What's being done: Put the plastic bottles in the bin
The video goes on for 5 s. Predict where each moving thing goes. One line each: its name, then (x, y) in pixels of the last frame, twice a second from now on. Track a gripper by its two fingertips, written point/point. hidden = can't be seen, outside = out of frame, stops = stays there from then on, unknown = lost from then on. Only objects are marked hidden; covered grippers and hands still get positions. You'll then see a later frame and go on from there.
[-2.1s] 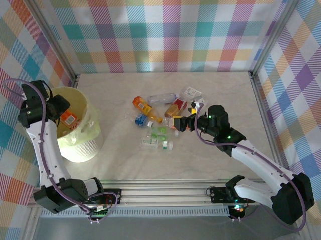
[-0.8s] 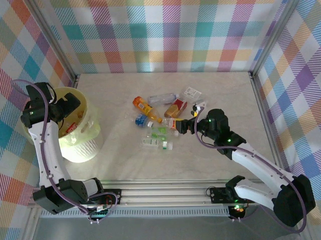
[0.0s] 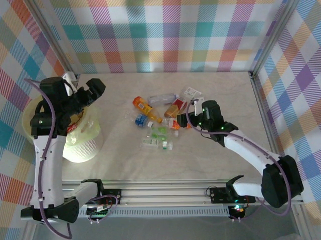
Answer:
clear bottle with white cap: hidden (206, 121) (206, 121) (206, 121) (207, 119) (204, 112) (198, 104) (184, 106) (179, 105) (174, 104) (167, 104)
robot's left gripper: (88, 97)/(102, 85) (126, 90)/(141, 84) (147, 87)/(163, 83) (144, 88)/(161, 83) (143, 88)/(160, 83) (143, 90)/(159, 85) (147, 93)/(163, 88) (159, 93)/(172, 89) (168, 95)/(178, 92) (177, 95)/(182, 94) (165, 92)/(172, 91)
robot's right gripper: (179, 115)/(195, 110) (192, 112)/(206, 105) (201, 124)/(211, 114) (203, 129)/(211, 118) (204, 131)/(211, 123) (203, 123)/(210, 118) (191, 113)/(197, 111) (177, 117)/(181, 115) (171, 114)/(173, 111) (168, 114)/(169, 111) (168, 112)/(175, 107)

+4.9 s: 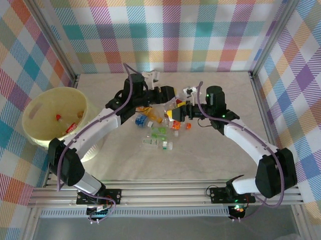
clear bottle with white cap: (170, 104) (147, 104) (114, 104) hidden hidden (66, 111) (72, 114) (72, 113) hidden (72, 113) (72, 113)
robot's left gripper: (169, 93)/(176, 92) (147, 90)/(156, 88) (102, 91)/(112, 87) (59, 96)/(71, 89) (38, 108)/(47, 99) (44, 113)/(48, 99) (43, 115)/(45, 94) (58, 100)/(64, 80) (103, 86)/(121, 74) (131, 95)/(149, 88) (125, 109)/(138, 99)
robot's right gripper: (168, 113)/(173, 108) (175, 110)/(186, 105) (180, 107)/(194, 103) (182, 106)/(197, 102) (183, 105)/(198, 101) (183, 106)/(199, 103) (186, 106)/(202, 103) (188, 105)/(204, 102) (189, 106)/(205, 105) (192, 109)/(208, 111) (190, 113)/(206, 116)

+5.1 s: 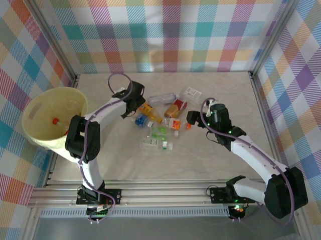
clear bottle with blue label: (139, 119) (139, 119) (138, 118) (135, 113) (131, 102) hidden hidden hidden hidden hidden hidden
robot's left gripper: (125, 111)/(137, 100) (124, 120)/(135, 109) (128, 120)/(135, 111) (124, 109)/(131, 102) (121, 93)/(129, 87) (101, 81)/(111, 76) (58, 80)/(72, 73) (30, 102)/(41, 92) (32, 124)/(41, 112) (30, 130)/(43, 108) (46, 113)/(61, 94)
robot's right gripper: (190, 114)/(206, 116) (189, 115)/(205, 117) (189, 116)/(205, 118) (192, 113)/(208, 113) (191, 112)/(207, 114) (176, 115)/(187, 112) (172, 115)/(181, 110) (172, 115)/(182, 110) (172, 114)/(183, 109) (175, 112)/(188, 109) (176, 116)/(190, 114)

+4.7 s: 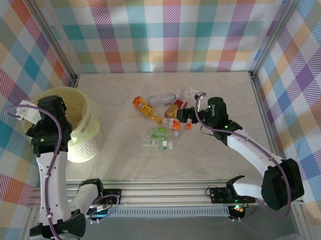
clear bottle with orange label and cap: (175, 124) (175, 124) (175, 124) (175, 124) (175, 124) (177, 119) (180, 106) (178, 106) (175, 106) (174, 106) (160, 106)
robot's left gripper: (32, 127)/(46, 105) (58, 106)/(72, 89) (93, 92)/(108, 80) (113, 86)/(131, 80) (112, 89)/(130, 82) (116, 92)/(133, 84) (146, 93)/(161, 88) (165, 94)/(177, 92) (169, 97)/(181, 96) (174, 97)/(183, 97) (163, 96)/(171, 95)
robot's right gripper: (177, 111)/(190, 109) (175, 121)/(189, 116) (179, 131)/(189, 118) (183, 134)/(187, 119) (181, 130)/(182, 118) (183, 125)/(185, 117) (180, 115)/(187, 110) (176, 116)/(181, 114) (172, 115)/(175, 113) (170, 115)/(173, 114) (170, 114)/(177, 111)

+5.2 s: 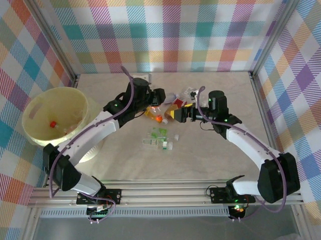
clear bottle with orange label and cap: (154, 106) (127, 95) (103, 97) (80, 101) (69, 106) (78, 111) stops
robot's left gripper: (153, 94)/(162, 93) (121, 82)/(133, 80) (64, 77)/(78, 72) (44, 93)/(57, 85) (54, 99)/(64, 90) (58, 103)/(73, 87) (78, 94)/(96, 82) (123, 87)/(144, 84) (139, 99)/(158, 97) (131, 106)/(144, 95) (136, 110)/(145, 100)
robot's right gripper: (172, 112)/(181, 108) (175, 110)/(187, 105) (175, 110)/(187, 106) (174, 110)/(186, 107) (174, 111)/(186, 107) (176, 109)/(188, 107) (180, 107)/(194, 107) (184, 108)/(199, 108) (187, 108)/(202, 110) (190, 112)/(206, 113) (192, 113)/(208, 114)

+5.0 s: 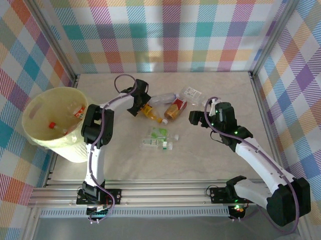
orange juice bottle with yellow cap: (146, 109) (146, 109) (143, 105) (139, 93) (125, 83) (94, 83) (58, 97) (40, 115) (54, 124) (69, 130) (69, 130)
robot's left gripper: (136, 110)/(145, 100) (137, 108)/(143, 100) (133, 102)/(139, 96) (133, 86)/(140, 82) (121, 68)/(130, 65) (80, 64)/(93, 61) (29, 82)/(41, 75) (22, 106)/(33, 98) (22, 113)/(42, 102) (21, 110)/(42, 93) (65, 97)/(80, 83)
robot's right gripper: (192, 113)/(208, 114) (192, 114)/(209, 114) (190, 116)/(205, 115) (183, 117)/(196, 113) (179, 119)/(191, 115) (176, 118)/(188, 113) (175, 116)/(187, 111) (175, 116)/(188, 111) (175, 115)/(189, 110) (176, 114)/(190, 111) (177, 112)/(191, 110)

